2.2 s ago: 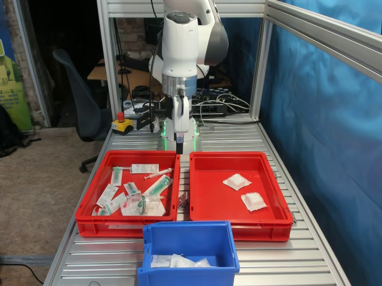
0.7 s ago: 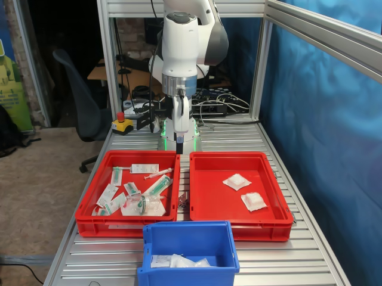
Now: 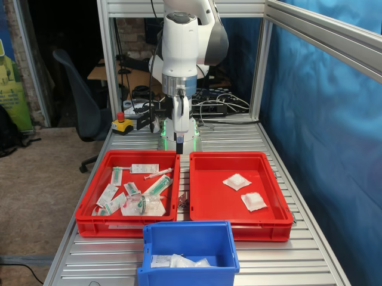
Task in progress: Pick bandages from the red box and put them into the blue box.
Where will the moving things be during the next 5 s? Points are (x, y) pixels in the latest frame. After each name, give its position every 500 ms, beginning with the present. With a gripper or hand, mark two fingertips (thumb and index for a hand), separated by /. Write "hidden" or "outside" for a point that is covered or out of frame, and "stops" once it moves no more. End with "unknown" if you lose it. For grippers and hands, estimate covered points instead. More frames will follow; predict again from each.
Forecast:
robot gripper: (180, 153)/(180, 142) (180, 153)/(180, 142) (180, 153)/(180, 142) (180, 153)/(180, 142) (181, 153)/(180, 142) (208, 162)/(201, 149) (228, 179)/(218, 165) (236, 199)/(226, 184) (241, 205)/(231, 188) (248, 208)/(237, 192) (256, 210)/(243, 194)
human hand on the right: outside outside outside (4, 76)/(5, 83) (22, 70)/(24, 77) (36, 70)/(38, 77) (44, 70)/(45, 77) stops

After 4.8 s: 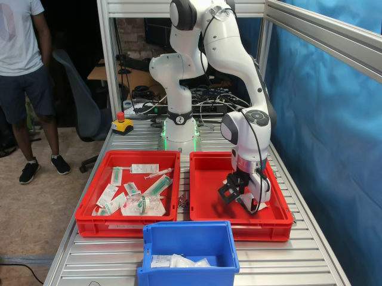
white wrapped bandage: (254, 201) (254, 203) (256, 204) (251, 207) (252, 209) (252, 209) (245, 204) (233, 184) (210, 165) (189, 182) (183, 207)
robot gripper: (253, 210)/(241, 194) (260, 210)/(246, 194) (264, 210)/(251, 193) (257, 213)/(246, 197) (251, 211)/(248, 203) (251, 210)/(248, 203) (244, 206)/(241, 199) (231, 184)/(229, 178) (206, 164)/(205, 158) (185, 180)/(186, 175) (178, 205)/(180, 199)
human hand on the right: (44, 70)/(45, 78) (45, 70)/(45, 78) (45, 70)/(45, 78) (45, 70)/(45, 78) (44, 70)/(45, 78) (44, 70)/(45, 78) (44, 70)/(44, 78) (43, 71)/(44, 78) (35, 73)/(36, 81) (14, 75)/(16, 83) (15, 71)/(18, 78)

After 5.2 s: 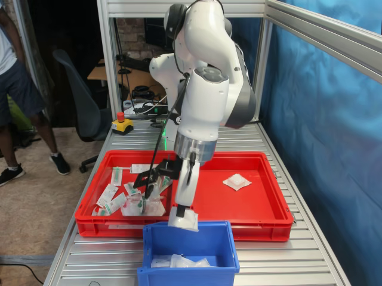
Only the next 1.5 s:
white wrapped bandage: (183, 219) (183, 225) (186, 245) (187, 252)
robot gripper: (180, 217)/(181, 211) (180, 222)/(181, 216) (180, 223)/(181, 214) (182, 227)/(183, 210)
human hand on the left: outside outside (21, 95)/(18, 100) (26, 85)/(22, 90)
human hand on the right: (21, 67)/(24, 75) (100, 54)/(106, 57) (100, 63)/(104, 66) (126, 71)/(134, 73)

